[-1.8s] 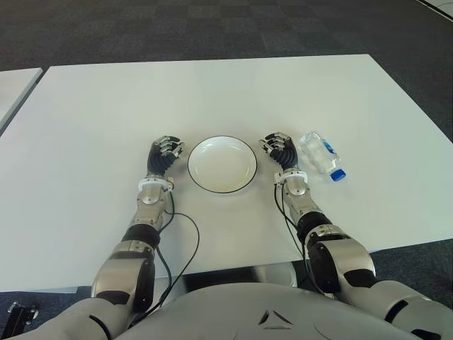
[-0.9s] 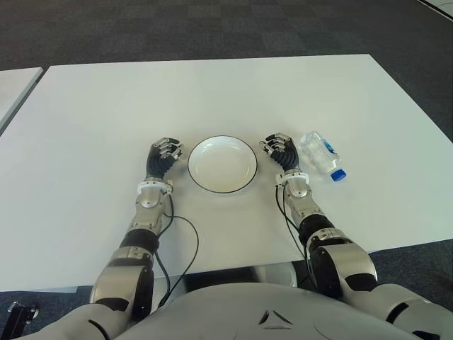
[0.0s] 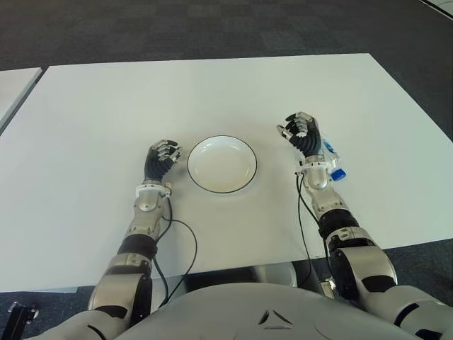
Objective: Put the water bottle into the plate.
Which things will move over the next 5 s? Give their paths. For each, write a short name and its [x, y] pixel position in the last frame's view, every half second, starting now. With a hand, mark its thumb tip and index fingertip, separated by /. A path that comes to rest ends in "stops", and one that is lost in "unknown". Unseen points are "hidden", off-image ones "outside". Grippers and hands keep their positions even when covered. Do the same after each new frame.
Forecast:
right robot hand: [279, 127]/[287, 119] [278, 117]/[313, 80] [287, 107]/[327, 79] [284, 123]/[317, 104] [283, 133]/[312, 121] [284, 137]/[310, 126] [285, 145]/[308, 130] [286, 147]/[307, 133] [285, 143]/[304, 133] [285, 137]/[306, 128] [284, 131]/[307, 122]

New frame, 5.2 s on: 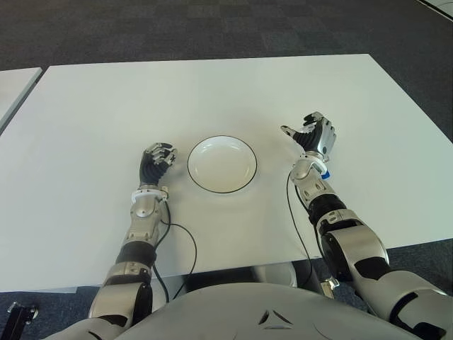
clear water bottle with blue cap: [314, 147] [304, 141] [292, 131] [277, 118] [260, 112] [240, 116] [231, 132] [224, 151] [226, 158] [229, 162] [231, 164]
right robot hand: [282, 127]/[304, 119] [276, 121]/[299, 112] [266, 112]/[289, 101] [251, 101]/[273, 85] [233, 100]/[253, 78] [213, 114]/[225, 85] [203, 138]/[208, 109] [196, 164]/[194, 136] [197, 174]/[189, 144] [199, 180]/[186, 146] [200, 181]/[184, 143]

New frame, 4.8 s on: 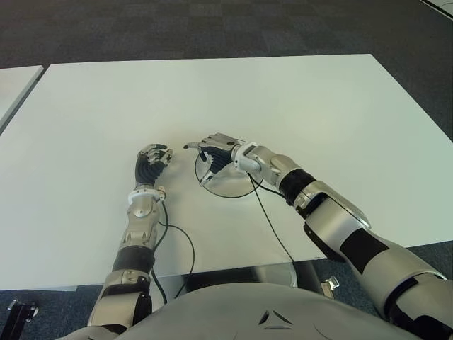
right robot hand: [201, 184]/[185, 147] [197, 177]/[184, 137] [194, 169]/[183, 127] [207, 152]/[215, 99] [233, 125]/[270, 79] [253, 130]/[294, 95] [267, 136]/[306, 110] [273, 145]/[303, 123] [280, 148]/[306, 131] [283, 144]/[303, 133] [286, 140]/[299, 135]

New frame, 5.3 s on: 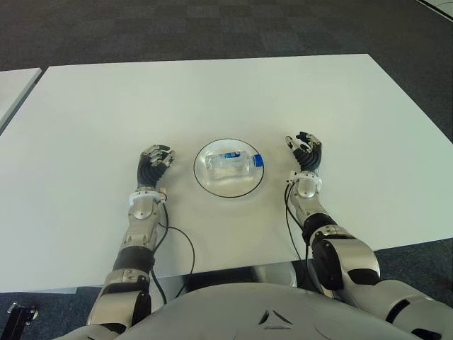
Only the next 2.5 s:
right robot hand: [287, 137]/[297, 137] [278, 140]/[286, 137] [269, 143]/[275, 137] [267, 144]/[271, 138] [270, 144]/[274, 138] [273, 143]/[277, 138]

